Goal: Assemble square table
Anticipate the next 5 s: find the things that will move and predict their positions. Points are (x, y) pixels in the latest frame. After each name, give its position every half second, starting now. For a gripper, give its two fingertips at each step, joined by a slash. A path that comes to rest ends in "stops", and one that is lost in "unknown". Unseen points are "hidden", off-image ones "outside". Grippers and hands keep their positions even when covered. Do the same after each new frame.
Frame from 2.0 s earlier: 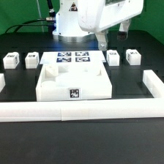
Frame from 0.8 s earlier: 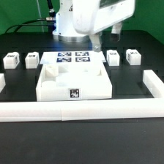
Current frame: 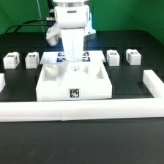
white square tabletop: (74, 80) (74, 81) (77, 82) (82, 82) (91, 84) (104, 86) (116, 88) stops
gripper: (74, 69)/(74, 60) (76, 73)/(75, 66) (76, 70)/(76, 69) (76, 70)/(76, 69) (104, 74)/(104, 73) (114, 76)/(114, 75) (115, 80)/(112, 73) (115, 81)/(111, 72) (114, 70)/(114, 62) (126, 52)/(137, 47) (125, 53)/(142, 47)

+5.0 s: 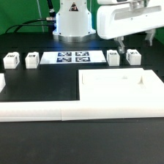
white table leg: (133, 57) (133, 57) (133, 57) (133, 57) (133, 57) (133, 57) (133, 57) (133, 52) (131, 28) (138, 27) (145, 25)
gripper: (125, 53)/(142, 47) (133, 52)/(155, 48) (128, 53)/(149, 51) (127, 55)/(147, 53) (127, 55)/(147, 54) (125, 56)/(144, 55) (130, 56)/(139, 56) (130, 55)/(139, 55) (126, 29)/(136, 28) (133, 28)/(143, 26) (139, 19)/(151, 17)

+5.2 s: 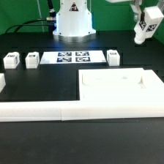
white table leg: (148, 25) (155, 39) (153, 48) (151, 61) (152, 67) (152, 72) (152, 76) stops
gripper: (141, 21)/(152, 19) (148, 33)/(162, 31) (143, 37)/(157, 35) (142, 53)/(156, 51) (144, 61)/(157, 59) (143, 66)/(156, 64) (143, 69)/(156, 67) (136, 71)/(163, 66) (136, 71)/(163, 66) (140, 67)/outside (139, 70)/outside

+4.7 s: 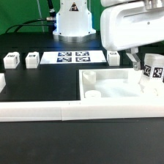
gripper: (142, 69)/outside (139, 71)/outside (144, 69)/(159, 65) (144, 69)/(160, 68) (146, 69)/(160, 71) (152, 69)/(160, 72) (145, 67)/outside (139, 70)/outside (139, 73)/outside (143, 72)/(159, 72) (145, 72)/(156, 75)

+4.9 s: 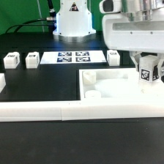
gripper: (144, 72)/(157, 74) (144, 71)/(160, 76) (140, 70)/outside (139, 74)/outside (145, 74)/(163, 72) (143, 73)/(159, 74) (147, 72)/(155, 76) (139, 71)/outside (136, 73)/outside (137, 74)/outside (142, 73)/(158, 73)

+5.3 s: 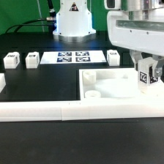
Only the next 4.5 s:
gripper: (142, 72)/(154, 75) (146, 70)/(155, 76) (136, 72)/outside (132, 74)/outside (139, 74)/(158, 73) (143, 71)/(158, 74) (151, 72)/(156, 77) (148, 68)/outside (142, 69)/outside (136, 74)/outside

